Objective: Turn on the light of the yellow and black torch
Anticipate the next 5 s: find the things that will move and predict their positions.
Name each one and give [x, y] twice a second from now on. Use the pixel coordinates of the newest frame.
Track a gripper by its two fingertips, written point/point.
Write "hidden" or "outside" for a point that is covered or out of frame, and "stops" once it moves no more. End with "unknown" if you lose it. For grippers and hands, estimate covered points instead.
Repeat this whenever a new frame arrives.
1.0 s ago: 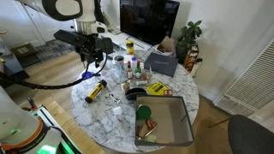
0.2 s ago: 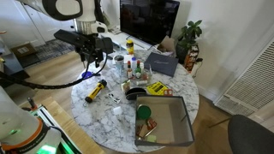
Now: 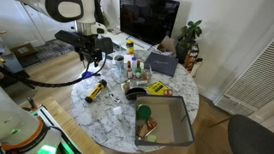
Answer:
gripper: [97, 67]/[84, 61] [96, 70]/[85, 64] [99, 77]/[88, 71] [99, 77]/[89, 71] [99, 80]/[95, 78] [99, 83]/[99, 83] [99, 85]/[99, 84] stops

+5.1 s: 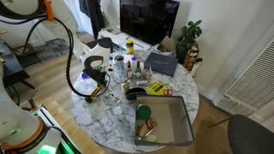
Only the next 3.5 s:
gripper: [99, 86]/[99, 86] [99, 86]/[99, 86] [99, 86]/[99, 86] [104, 84]/[104, 84] [104, 77]/[104, 77] [103, 71]/[99, 68] [101, 65]/[95, 58] [101, 61]/[94, 54]

